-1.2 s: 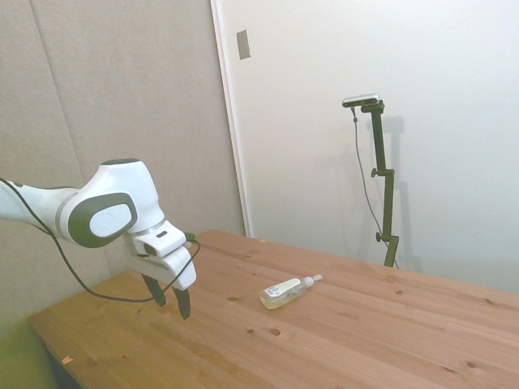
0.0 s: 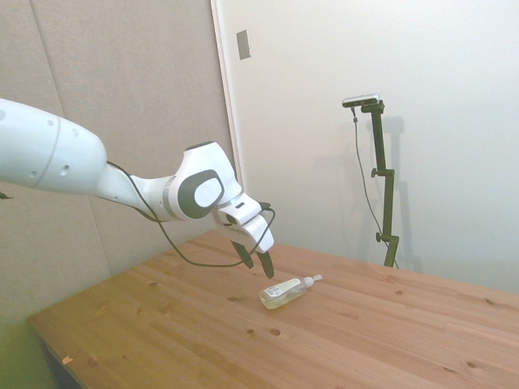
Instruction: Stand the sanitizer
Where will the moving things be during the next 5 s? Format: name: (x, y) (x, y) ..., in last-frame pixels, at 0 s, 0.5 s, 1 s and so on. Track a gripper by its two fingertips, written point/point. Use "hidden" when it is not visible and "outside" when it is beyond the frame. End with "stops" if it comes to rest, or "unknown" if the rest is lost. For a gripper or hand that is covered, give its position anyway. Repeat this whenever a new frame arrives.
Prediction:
clear sanitizer pump bottle: (286, 292) (286, 292) (286, 292) (286, 292) (286, 292) (289, 284) (292, 274) (289, 265) (284, 256) (281, 260) (280, 260)
gripper: (272, 275)/(254, 265) (313, 275)/(296, 265) (320, 283)/(303, 272) (321, 287)/(305, 276) (319, 286)/(307, 277) (315, 284)/(310, 281) (314, 276)/(311, 273) (304, 239)/(302, 237) (290, 232)/(288, 230) (285, 237)/(282, 235) (285, 243)/(282, 240)

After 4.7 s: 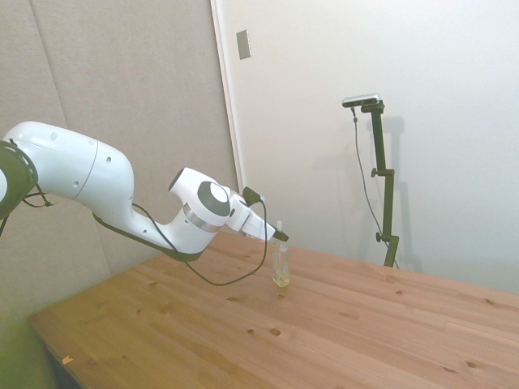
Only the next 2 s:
gripper: (285, 237)/(283, 235) (286, 245)/(280, 240) (284, 248)/(274, 238) (263, 259)/(250, 249) (234, 279)/(218, 270)

